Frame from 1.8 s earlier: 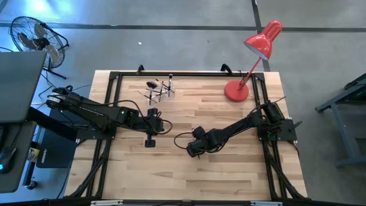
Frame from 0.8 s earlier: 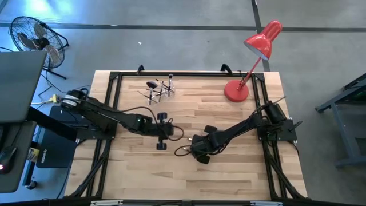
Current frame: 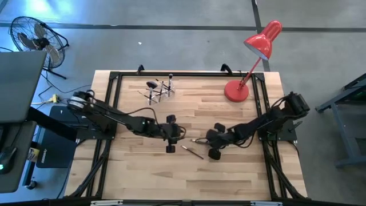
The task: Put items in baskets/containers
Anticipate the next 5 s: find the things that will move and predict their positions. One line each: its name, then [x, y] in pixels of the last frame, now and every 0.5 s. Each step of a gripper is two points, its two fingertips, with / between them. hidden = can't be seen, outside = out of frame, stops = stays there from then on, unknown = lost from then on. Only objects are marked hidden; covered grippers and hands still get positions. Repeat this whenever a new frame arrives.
thin dark makeup brush: [202, 142] [198, 139] [198, 139] [198, 139] [199, 138] [203, 136] [206, 133] [206, 133] [206, 132] [206, 132] [204, 136]
robot's left gripper: [184, 132]/[184, 138] [190, 132]/[190, 137] [191, 135]/[191, 140] [189, 139]/[189, 139] [188, 138]/[188, 138] [189, 134]/[189, 134] [193, 132]/[193, 132] [196, 132]/[196, 132] [195, 132]/[195, 132] [196, 130]/[196, 133] [187, 124]/[188, 128]
robot's right gripper: [207, 144]/[207, 144] [206, 140]/[206, 140] [205, 140]/[205, 140] [205, 141]/[205, 141] [204, 142]/[205, 141] [203, 140]/[204, 136] [203, 138]/[204, 132] [203, 135]/[204, 130] [203, 131]/[203, 131] [203, 132]/[203, 131] [208, 138]/[208, 138]

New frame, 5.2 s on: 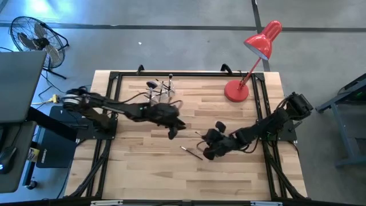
thin dark makeup brush: [203, 138] [198, 127] [192, 116] [188, 112] [187, 111] [187, 110] [187, 111] [186, 111] [185, 107] [176, 88] [160, 84]
robot's left gripper: [186, 124]/[186, 127] [187, 114]/[187, 118] [188, 106]/[187, 111] [191, 108]/[190, 113] [191, 104]/[191, 109] [192, 102]/[191, 106] [192, 104]/[192, 104] [192, 106]/[192, 107] [190, 104]/[190, 104] [181, 81]/[181, 81] [163, 76]/[164, 77]
robot's right gripper: [203, 138]/[203, 137] [196, 118]/[196, 118] [187, 113]/[188, 113] [185, 110]/[186, 110] [184, 109]/[184, 108] [185, 105]/[185, 105] [184, 106]/[184, 106] [183, 111]/[184, 107] [189, 112]/[192, 106] [211, 113]/[211, 112] [216, 115]/[216, 115]

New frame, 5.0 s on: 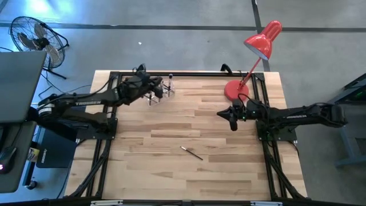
thin dark makeup brush: [158, 84] [152, 85] [149, 88] [149, 91] [149, 94] hidden hidden hidden hidden [150, 96] [150, 96]
robot's left gripper: [162, 77]/[163, 77] [155, 80]/[156, 80] [149, 80]/[149, 80] [151, 85]/[152, 85] [152, 88]/[153, 89] [151, 87]/[154, 88] [155, 81]/[158, 83] [162, 99]/[164, 101] [158, 119]/[158, 119] [156, 129]/[156, 129] [156, 133]/[156, 133]
robot's right gripper: [216, 114]/[216, 114] [217, 111]/[217, 111] [217, 108]/[217, 108] [218, 107]/[218, 107] [217, 108]/[217, 108] [217, 108]/[217, 108] [217, 108]/[217, 108] [217, 108]/[217, 108] [210, 115]/[210, 115] [202, 139]/[202, 139] [199, 151]/[199, 151]

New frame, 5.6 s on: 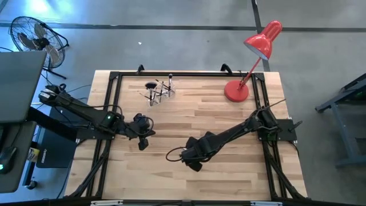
black and silver makeup brush: [192, 153] [192, 153] [192, 153] [192, 153] [192, 153] [192, 153] [191, 153] [189, 153] [187, 151] [184, 149] [183, 149]
robot's left gripper: [155, 133]/[155, 133] [155, 134]/[155, 134] [155, 136]/[155, 136] [155, 135]/[155, 135] [155, 134]/[155, 134] [156, 132]/[156, 132] [157, 131]/[157, 131] [158, 130]/[158, 130] [162, 133]/[163, 137] [171, 142]/[170, 146] [173, 144]/[173, 148]
robot's right gripper: [202, 153]/[203, 150] [200, 154]/[202, 151] [196, 158]/[198, 154] [192, 158]/[196, 152] [194, 161]/[196, 156] [199, 159]/[201, 155] [200, 159]/[200, 158] [198, 153]/[198, 153] [195, 150]/[195, 150] [191, 150]/[191, 150] [191, 150]/[191, 150]

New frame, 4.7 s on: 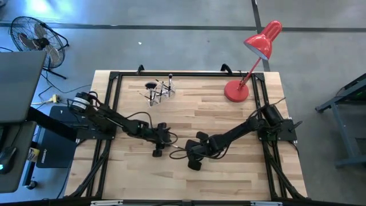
black and silver makeup brush: [183, 149] [182, 149] [182, 149] [183, 147] [185, 144] [188, 141] [189, 141] [189, 142] [195, 140] [193, 121] [183, 102]
robot's left gripper: [171, 142]/[171, 146] [173, 144]/[173, 148] [171, 147]/[171, 147] [171, 146]/[171, 146] [176, 142]/[176, 142] [180, 142]/[180, 142] [180, 142]/[180, 142] [181, 142]/[181, 143] [172, 129]/[172, 131] [163, 121]/[164, 123] [163, 120]/[163, 121]
robot's right gripper: [191, 150]/[191, 150] [191, 150]/[191, 150] [190, 150]/[191, 150] [190, 148]/[191, 144] [187, 150]/[189, 142] [188, 147]/[189, 138] [190, 145]/[190, 142] [192, 146]/[192, 146] [194, 148]/[194, 147] [190, 129]/[191, 129] [179, 96]/[179, 96]

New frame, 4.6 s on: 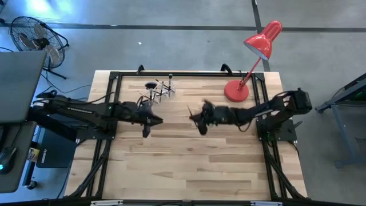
black and silver makeup brush: [193, 117] [180, 98] [168, 79] [165, 78] [165, 82] [165, 85] [165, 87] stops
robot's left gripper: [163, 120]/[163, 122] [163, 120]/[163, 122] [163, 122]/[163, 123] [162, 122]/[163, 123] [163, 122]/[163, 123] [161, 122]/[161, 123] [161, 122]/[161, 124] [162, 121]/[162, 122] [153, 122]/[153, 124] [142, 119]/[142, 121] [143, 123]/[143, 125]
robot's right gripper: [190, 120]/[190, 120] [176, 90]/[176, 90] [161, 79]/[161, 78] [162, 77]/[162, 77] [162, 78]/[163, 77] [162, 80]/[162, 78] [169, 85]/[169, 85] [175, 111]/[175, 111] [176, 121]/[176, 121] stops

